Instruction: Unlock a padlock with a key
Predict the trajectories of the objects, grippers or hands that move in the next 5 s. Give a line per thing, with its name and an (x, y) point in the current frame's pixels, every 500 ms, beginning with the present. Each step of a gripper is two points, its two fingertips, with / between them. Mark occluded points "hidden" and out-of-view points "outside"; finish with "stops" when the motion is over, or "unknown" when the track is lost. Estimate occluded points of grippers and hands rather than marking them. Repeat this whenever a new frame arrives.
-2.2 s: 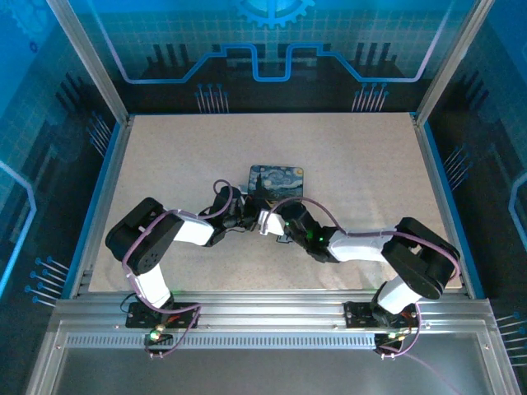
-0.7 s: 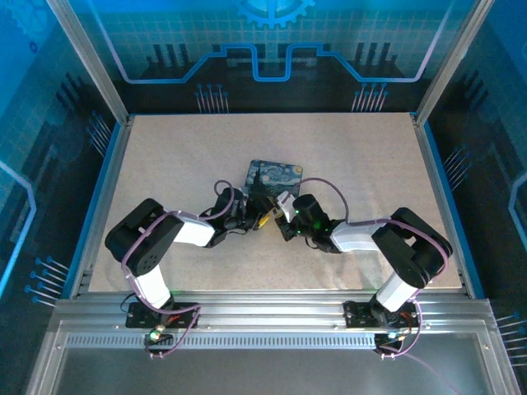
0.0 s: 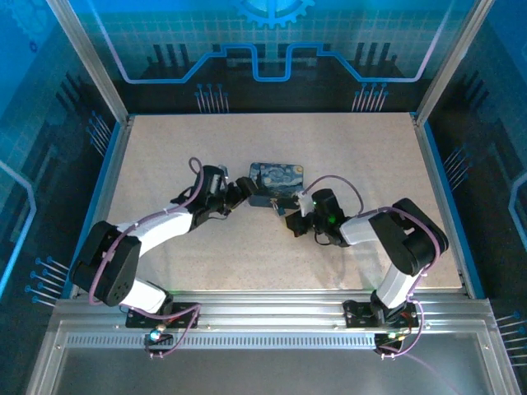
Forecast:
robot's right gripper: (286, 218)/(286, 218) (286, 218)/(287, 218) (286, 218)/(288, 217) (286, 214)/(292, 213) (286, 199)/(294, 197) (285, 202)/(296, 200) (280, 207)/(291, 205) (275, 207)/(284, 205) stops

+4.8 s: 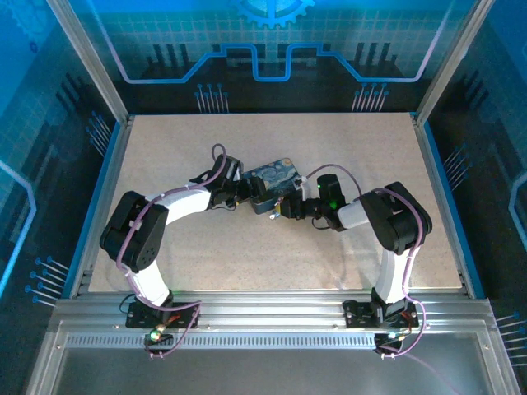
small blue padlock with key: (276, 211) (277, 212) (279, 212) (283, 210) (289, 206) (295, 202) (300, 234) (304, 257) (300, 257) stops
robot's left gripper: (242, 195)/(261, 188) (242, 195)/(261, 188) (241, 196)/(260, 189) (241, 197)/(260, 190) (240, 198)/(260, 191) (227, 192)/(251, 184) (211, 195)/(237, 187) (211, 197)/(236, 190) (211, 198)/(236, 190) (212, 198)/(237, 190) (184, 181)/(212, 172)
robot's right gripper: (277, 206)/(281, 206) (279, 206)/(280, 206) (283, 206)/(283, 206) (286, 205)/(286, 205) (292, 201)/(292, 201) (299, 197)/(300, 197) (304, 228)/(304, 228) (306, 252)/(306, 252) (298, 251)/(300, 251) (294, 244)/(300, 244) (318, 199)/(338, 199)

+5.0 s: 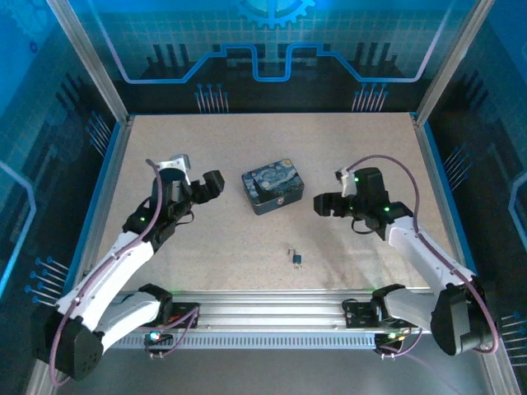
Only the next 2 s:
robot's left gripper: (185, 181)/(212, 173) (159, 182)/(190, 176) (159, 184)/(189, 180) (169, 181)/(198, 180) (165, 185)/(192, 183)
robot's right gripper: (318, 200)/(337, 200) (349, 190)/(378, 193) (346, 188)/(373, 187) (342, 185)/(369, 184) (341, 185)/(369, 183)

